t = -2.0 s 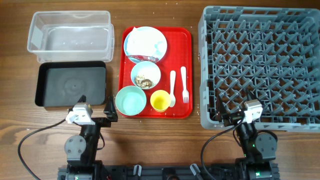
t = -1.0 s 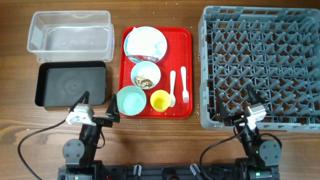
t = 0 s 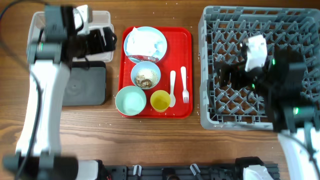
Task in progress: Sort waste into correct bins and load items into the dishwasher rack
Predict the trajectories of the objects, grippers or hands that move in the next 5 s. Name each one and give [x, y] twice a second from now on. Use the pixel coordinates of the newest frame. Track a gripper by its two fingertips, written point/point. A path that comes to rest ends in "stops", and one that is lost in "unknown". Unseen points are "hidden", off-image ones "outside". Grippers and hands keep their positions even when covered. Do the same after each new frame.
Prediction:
white crumpled napkin: [142, 42] [142, 42] [142, 44] [142, 45] [123, 33] [95, 19] [85, 32] [83, 35] stops
robot's left gripper: [91, 42]/[117, 38] [120, 23]/[144, 24] [127, 41]/[148, 41] [134, 46]/[146, 46] [139, 37]/[139, 37] [82, 17]/[89, 15] [82, 30]/[104, 24] [120, 41]/[142, 43] [128, 46]/[147, 54] [131, 45]/[149, 54] [132, 49]/[148, 57]
robot's right gripper: [214, 63]/[241, 54] [205, 56]/[228, 51] [205, 58]/[227, 55] stops

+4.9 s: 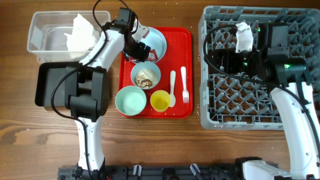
red wrapper: [143, 57] [141, 47] [138, 28] [104, 20] [100, 33] hidden hidden hidden [102, 39] stops
robot's left gripper: [132, 49]/[148, 57] [137, 51]/[142, 53] [139, 44]/[139, 44] [99, 23]/[102, 23] [87, 29]/[107, 26] [128, 47]/[146, 47] [140, 53]/[157, 52] [150, 65]/[164, 65] [156, 75]/[166, 76] [157, 75]/[165, 76] [159, 74]/[164, 75]
robot's right gripper: [206, 58]/[228, 55] [206, 58]/[228, 55] [206, 58]/[228, 55] [206, 58]/[228, 55] [206, 58]/[228, 55] [206, 58]/[228, 55] [240, 53]/[265, 61] [245, 55]/[270, 64] stops

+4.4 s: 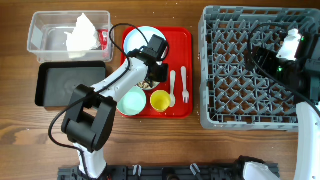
light blue bowl: [147, 76] [147, 75] [147, 75] [145, 74] [137, 71] [129, 68] [117, 67] [89, 75] [86, 72] [85, 66] [85, 64]
rice and food scraps: [147, 80] [147, 79] [147, 78] [145, 77] [137, 74] [129, 71] [116, 71] [85, 79] [79, 82] [81, 82] [82, 82]
robot's left gripper: [157, 76]/[165, 77] [159, 75]/[164, 76] [160, 73]/[164, 74] [161, 74]/[163, 74] [161, 75]/[161, 75] [161, 68]/[161, 68] [123, 60]/[123, 60] [86, 64]/[86, 64] [83, 62]/[83, 62] [76, 54]/[76, 54] [76, 54]/[76, 54]

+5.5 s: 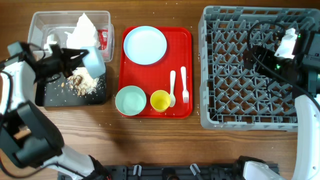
light blue bowl: [94, 62] [124, 64] [135, 71] [140, 74] stops
yellow cup: [161, 101] [161, 101] [161, 101] [161, 101] [161, 101] [161, 101] [166, 93] [170, 64] [167, 59] [168, 57] [167, 55]
robot's left gripper: [88, 52]/[88, 52] [133, 57]/[133, 57] [148, 69]/[148, 69] [144, 70]/[153, 71] [141, 79]/[158, 84] [152, 93]/[163, 98] [158, 89]/[158, 89] [161, 64]/[161, 64] [162, 59]/[162, 59] stops
robot's right gripper: [244, 55]/[268, 65] [244, 56]/[268, 65] [244, 56]/[268, 66] [244, 56]/[268, 66] [244, 56]/[268, 66] [244, 56]/[268, 66] [238, 53]/[260, 62] [200, 51]/[215, 48] [172, 59]/[181, 50] [169, 62]/[176, 53] [166, 64]/[172, 57]

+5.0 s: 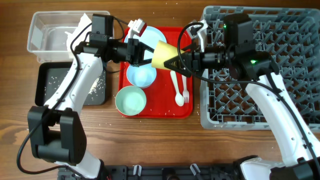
light blue bowl: [142, 75] [142, 75] [142, 75] [142, 75] [142, 75] [142, 75] [142, 75] [142, 75] [142, 74] [171, 55] [207, 31]
yellow cup: [167, 55] [192, 71] [218, 87] [229, 99] [225, 105] [220, 111] stops
robot's left gripper: [162, 57]/[162, 57] [162, 57]/[162, 55] [147, 56]/[155, 53] [135, 58]/[147, 54] [135, 58]/[146, 55] [134, 59]/[147, 54] [125, 55]/[139, 50] [86, 57]/[106, 46] stops
robot's right gripper: [166, 64]/[172, 57] [187, 52]/[195, 49] [225, 77]/[240, 83] [221, 98]/[238, 105] [215, 105]/[232, 111] [211, 93]/[232, 101] [180, 53]/[197, 56] [155, 63]/[167, 67] [154, 71]/[161, 73] [158, 76]/[158, 76] [222, 42]/[222, 42]

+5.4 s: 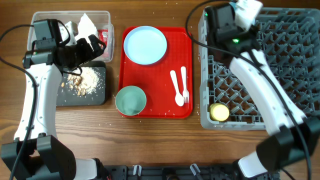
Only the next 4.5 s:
light blue bowl: [235, 12] [234, 11] [232, 20] [226, 24] [222, 27] [218, 34] stops
mint green bowl: [131, 100] [131, 100] [131, 100] [131, 100] [131, 100] [131, 100] [131, 100] [131, 100] [141, 87] [174, 60]
robot's right gripper: [250, 25]/[250, 25] [241, 12]/[241, 12] [238, 17]/[238, 17] [233, 22]/[237, 20] [219, 24]/[226, 20] [200, 28]/[218, 17] [160, 42]/[184, 34] [138, 94]/[153, 94] [147, 99]/[148, 99] [194, 58]/[195, 58]

